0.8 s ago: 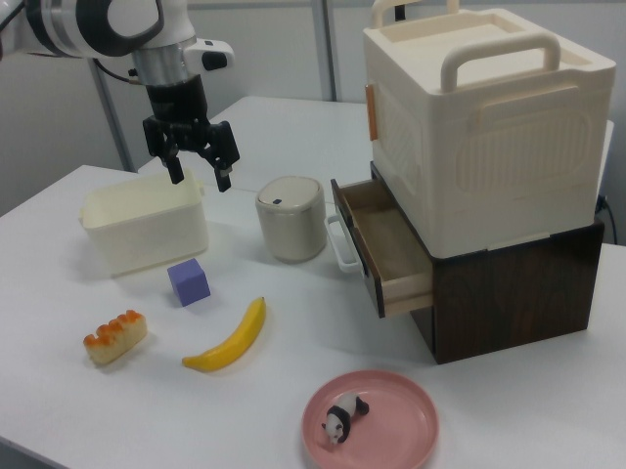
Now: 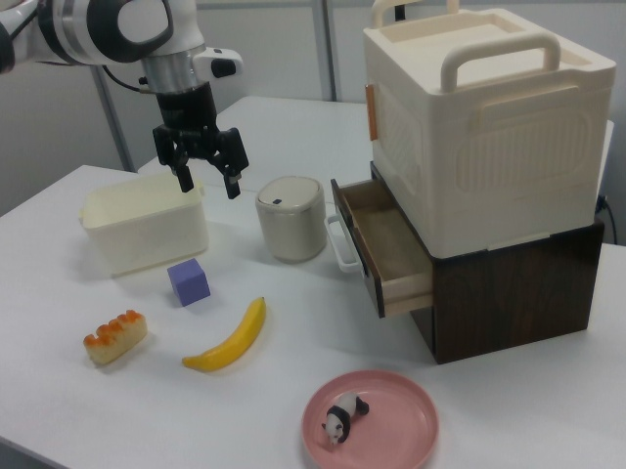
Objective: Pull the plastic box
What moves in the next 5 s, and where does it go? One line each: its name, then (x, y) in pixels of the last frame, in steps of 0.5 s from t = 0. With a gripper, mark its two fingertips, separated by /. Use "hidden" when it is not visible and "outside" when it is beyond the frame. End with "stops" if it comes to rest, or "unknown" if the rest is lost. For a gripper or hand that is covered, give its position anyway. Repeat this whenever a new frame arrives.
robot gripper: (187, 191)/(233, 197) (195, 191)/(240, 198) (198, 193)/(243, 201) (202, 194)/(246, 202) (206, 194)/(250, 202) (209, 194)/(253, 202) (209, 195)/(254, 203) (194, 196)/(239, 201) (162, 198)/(208, 198) (131, 200)/(176, 194) (129, 208)/(175, 198)

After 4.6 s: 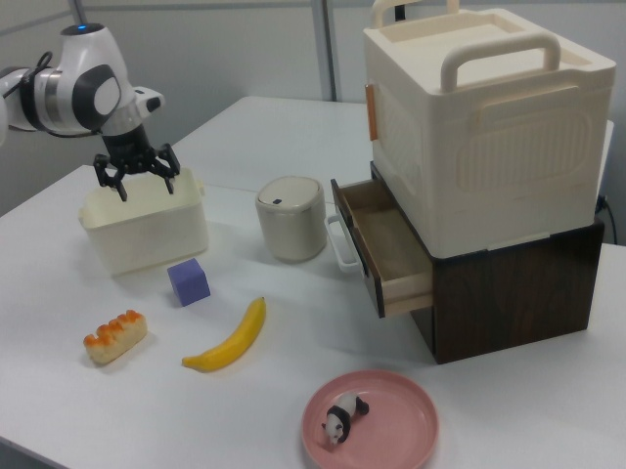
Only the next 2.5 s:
cream plastic box: (146, 222) (147, 226) (148, 231) stops
robot gripper: (125, 200)/(171, 193) (130, 209)/(175, 199) (134, 218)/(180, 205) (139, 227)/(184, 211) (159, 200)/(208, 196) (178, 176)/(230, 182)

